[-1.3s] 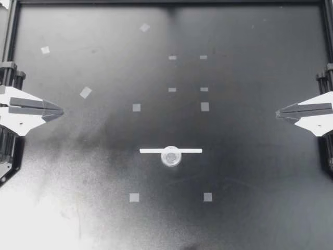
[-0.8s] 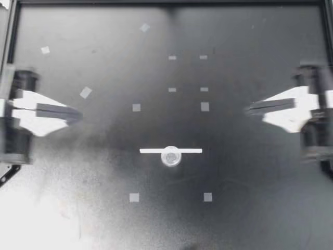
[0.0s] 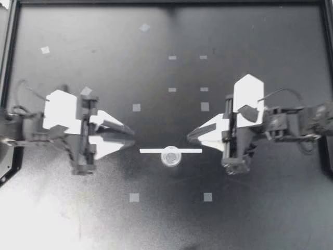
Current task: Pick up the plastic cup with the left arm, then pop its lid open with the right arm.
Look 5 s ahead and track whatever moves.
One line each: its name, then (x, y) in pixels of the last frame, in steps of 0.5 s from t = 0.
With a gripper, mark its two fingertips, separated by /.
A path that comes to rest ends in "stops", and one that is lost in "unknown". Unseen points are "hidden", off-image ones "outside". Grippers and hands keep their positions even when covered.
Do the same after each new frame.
clear plastic cup: (171, 156) (171, 156) (171, 156) (171, 156) (171, 156) (172, 157) (175, 159) (175, 160) (174, 159) (168, 147) (169, 130)
clear round plastic lid: (171, 156) (171, 156) (171, 156) (171, 156) (171, 156) (172, 157) (180, 158) (182, 159) (180, 158) (172, 146) (171, 129)
robot's left gripper: (129, 127)/(129, 145) (142, 136)/(142, 160) (151, 141)/(151, 168) (157, 144)/(157, 171) (161, 145)/(161, 171) (166, 145)/(166, 172) (166, 146)/(166, 172) (169, 147)/(170, 172) (171, 153)/(171, 165) (164, 142)/(164, 155) (164, 119)/(165, 134)
robot's right gripper: (194, 135)/(194, 135) (188, 144)/(188, 144) (182, 149)/(182, 149) (180, 151)/(180, 151) (180, 153)/(180, 153) (181, 154)/(181, 154) (185, 155)/(185, 155) (185, 154)/(185, 154) (185, 154)/(185, 154) (208, 142)/(211, 127) (207, 131)/(194, 135)

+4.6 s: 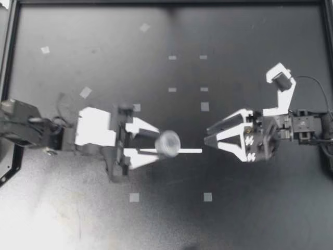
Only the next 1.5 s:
clear plastic cup: (167, 144) (169, 127) stops
clear round plastic lid: (170, 143) (171, 126) (174, 131) (201, 165)
robot's left gripper: (163, 135)/(162, 149) (164, 120)/(165, 134) stops
robot's right gripper: (211, 138)/(215, 127) (203, 134)/(191, 138) (212, 114)/(190, 114) (227, 136)/(204, 117)

